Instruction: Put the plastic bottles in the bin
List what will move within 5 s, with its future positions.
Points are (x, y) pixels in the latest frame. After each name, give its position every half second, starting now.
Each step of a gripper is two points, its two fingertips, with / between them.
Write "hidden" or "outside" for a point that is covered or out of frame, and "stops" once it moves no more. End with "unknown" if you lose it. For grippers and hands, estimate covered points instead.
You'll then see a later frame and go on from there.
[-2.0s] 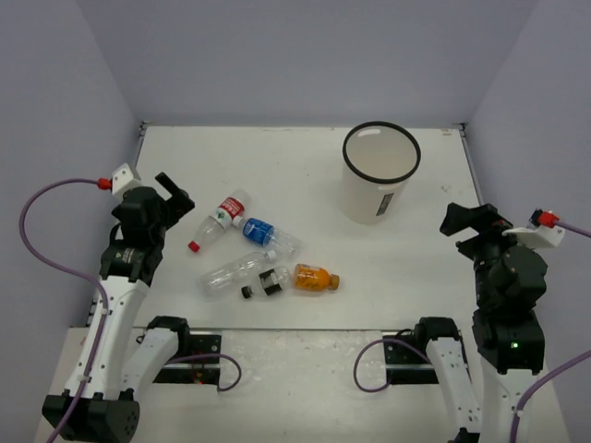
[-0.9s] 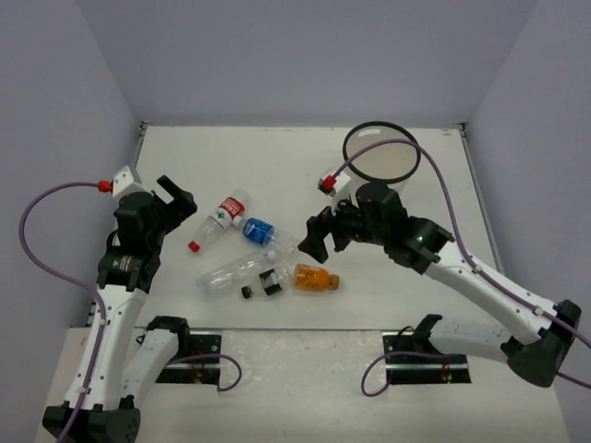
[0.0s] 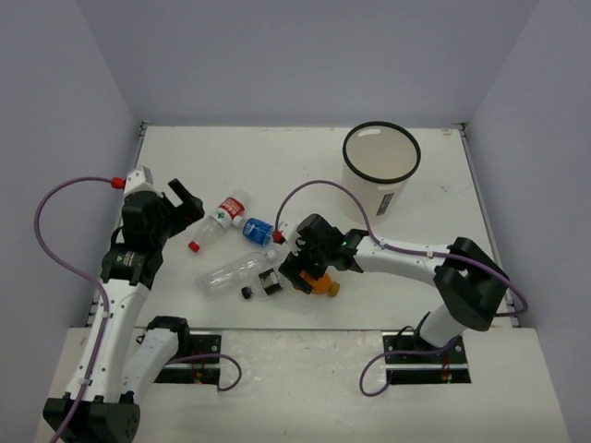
orange bottle: (318, 281) (324, 282) (393, 148) (395, 131) (392, 136) hidden hidden (371, 179) stops
blue-label bottle: (268, 235) (268, 235) (268, 235) (268, 235) (268, 235) (268, 235) (268, 235) (265, 238) (264, 237) (268, 231) (303, 185)
robot's left gripper: (170, 217)/(199, 201) (170, 219)/(199, 202) (172, 219)/(201, 203) (178, 220)/(206, 205) (178, 220)/(207, 206) (179, 221)/(208, 207) (183, 225)/(211, 210) (181, 225)/(209, 210) (182, 229)/(210, 214) stops
robot's right gripper: (295, 287)/(310, 261) (307, 282)/(318, 264) (373, 132)/(403, 127) (389, 88)/(416, 90) (384, 116)/(411, 120) (380, 119)/(418, 123) (312, 173)/(344, 147) (259, 226)/(278, 200) (256, 243)/(273, 221) (260, 242)/(270, 229) (273, 191)/(289, 177)

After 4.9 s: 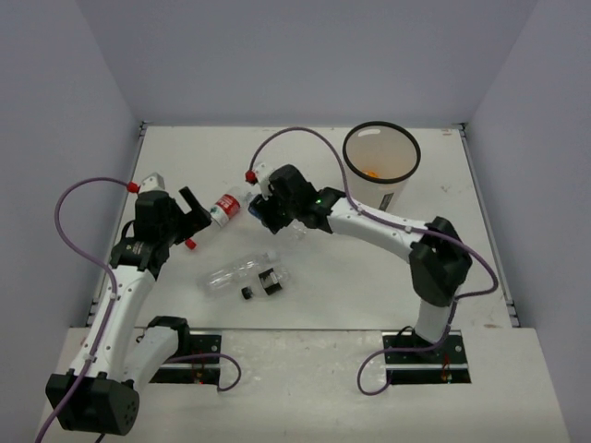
blue-label bottle: (275, 217) (365, 116) (373, 130) (375, 154) (374, 169) (371, 171) (372, 171) (376, 169) stops
red-label bottle: (217, 217) (217, 217) (217, 217) (217, 217) (217, 217) (217, 216) (220, 199) (266, 210) (285, 221) (289, 229) (299, 227)
robot's left gripper: (180, 230)/(208, 214) (182, 231)/(210, 215) (179, 229)/(208, 213) (178, 223)/(207, 208) (191, 197)/(221, 194) (202, 215)/(230, 216) (211, 213)/(224, 214) (260, 196)/(270, 206) (290, 229)/(296, 238) (289, 232)/(294, 243) (289, 231)/(299, 255)
robot's right gripper: (265, 223)/(277, 209) (345, 118)/(370, 111) (376, 101)/(400, 100) (372, 114)/(410, 115) (373, 144)/(408, 145) (361, 161)/(393, 160) (354, 186)/(382, 183) (311, 223)/(326, 206) (294, 227)/(309, 209) (293, 219)/(315, 206) (297, 208)/(307, 202)

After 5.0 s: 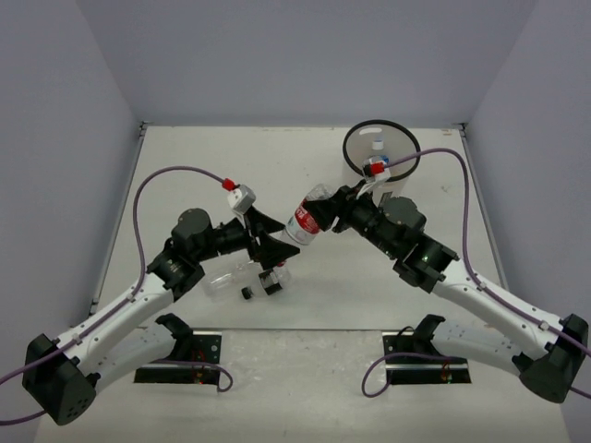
red-label bottle: (299, 227) (398, 141) (382, 141) (372, 156) (371, 167) stops
small black-label bottle: (268, 282) (268, 282) (268, 282) (268, 282) (268, 282) (268, 282) (268, 282) (266, 283) (281, 284) (314, 222) (388, 120)
clear unlabelled bottle: (237, 271) (237, 271) (237, 271) (237, 271) (237, 271) (237, 271) (237, 271) (237, 272) (207, 241) (177, 225) (148, 218)
robot's left gripper: (286, 226)/(299, 248) (248, 211)/(277, 213) (229, 220)/(260, 217) (225, 225)/(257, 221) (221, 230)/(254, 224) (211, 254)/(244, 246) (199, 258)/(232, 247) (198, 256)/(231, 244) (201, 254)/(234, 244) (191, 229)/(222, 215) (189, 217)/(220, 202)
robot's right gripper: (306, 201)/(318, 197) (420, 110)/(440, 117) (384, 110)/(402, 113) (374, 115)/(410, 123) (340, 180)/(367, 150) (297, 264)/(307, 232) (262, 287)/(268, 257) (271, 298)/(279, 271) (286, 299)/(293, 281) (317, 221)/(336, 210) (374, 135)/(397, 136)

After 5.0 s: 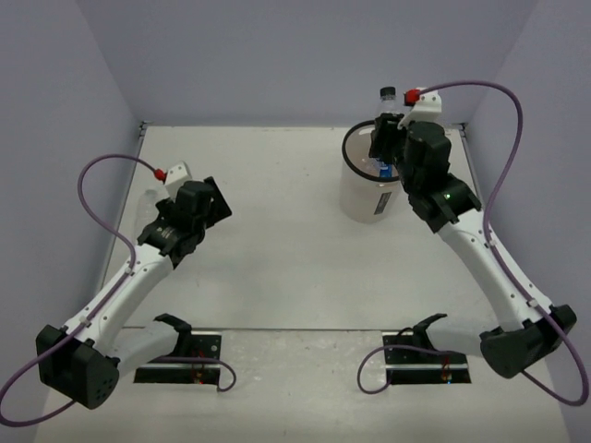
small black-label bottle: (388, 120) (379, 163) hidden hidden hidden hidden (386, 173) stops
clear unlabelled bottle: (148, 218) (127, 203) (125, 202) (124, 201) hidden hidden (124, 198) hidden hidden hidden hidden
robot's left gripper: (189, 218)/(220, 203) (168, 176)/(198, 159) (113, 184)/(147, 175) (108, 205)/(140, 201) (100, 217)/(130, 214) (96, 218)/(121, 214) (106, 208)/(115, 206) (148, 117)/(150, 117) (111, 160)/(145, 151) (97, 212)/(127, 207) (94, 223)/(123, 216)
robot's right gripper: (375, 133)/(398, 134) (368, 149)/(404, 153) (359, 160)/(394, 163) (354, 163)/(387, 166) (363, 168)/(396, 171) (384, 166)/(419, 172) (392, 168)/(427, 174) (360, 193)/(389, 183) (354, 190)/(384, 183) (367, 188)/(399, 180) (369, 187)/(401, 179)

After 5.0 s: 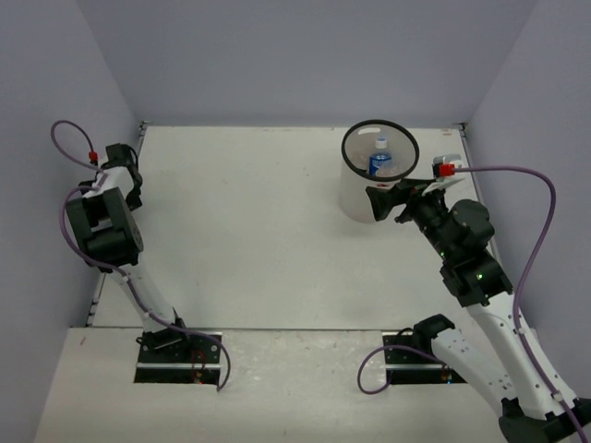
robot's left gripper: (92, 222)/(122, 214) (102, 224)/(122, 219) (119, 224)/(119, 224) (93, 205)/(123, 193) (105, 208)/(135, 197) (89, 216)/(121, 209) (93, 227)/(122, 223) (100, 225)/(120, 223) (101, 205)/(116, 200) (130, 171)/(130, 171) (98, 173)/(132, 163)
robot's right gripper: (369, 187)/(401, 179) (372, 187)/(406, 180) (381, 187)/(415, 181) (381, 186)/(416, 180) (389, 184)/(426, 181) (392, 182)/(428, 180) (395, 182)/(433, 180) stops

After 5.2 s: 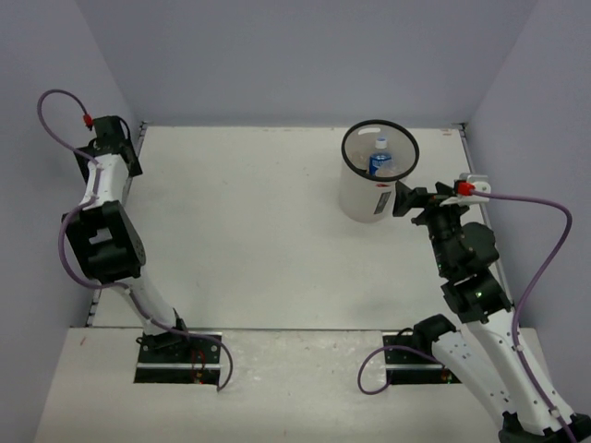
clear unlabelled bottle: hidden hidden hidden (121, 198) (121, 198) hidden hidden (128, 197) hidden (141, 181) (194, 207)
robot's left gripper: (93, 184)/(125, 176) (98, 211)/(128, 204) (112, 214)/(116, 213) (115, 196)/(115, 196) (105, 178)/(113, 175) (92, 195)/(124, 185) (97, 213)/(127, 207) (101, 212)/(122, 207) (101, 199)/(121, 193) (132, 150)/(132, 150) (147, 131)/(158, 127)
robot's right gripper: (399, 181)/(436, 181) (401, 180)/(439, 181) (399, 179)/(437, 181) (403, 178)/(441, 181) (404, 179)/(442, 181) (406, 179)/(444, 182) stops

